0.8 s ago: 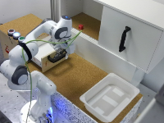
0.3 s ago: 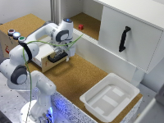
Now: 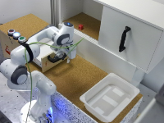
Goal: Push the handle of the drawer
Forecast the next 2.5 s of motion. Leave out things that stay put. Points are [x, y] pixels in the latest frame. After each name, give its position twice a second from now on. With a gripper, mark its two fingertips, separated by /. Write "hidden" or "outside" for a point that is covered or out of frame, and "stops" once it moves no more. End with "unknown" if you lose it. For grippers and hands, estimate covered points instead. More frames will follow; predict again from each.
wooden drawer with black handle: [47, 54] [47, 54] [47, 54] [45, 53] [42, 50] [39, 48]
gripper: [69, 59]/[64, 53] [69, 62]/[64, 57] [68, 58]/[67, 57] [66, 56]/[66, 56] [62, 53]/[62, 53] [57, 50]/[57, 50]

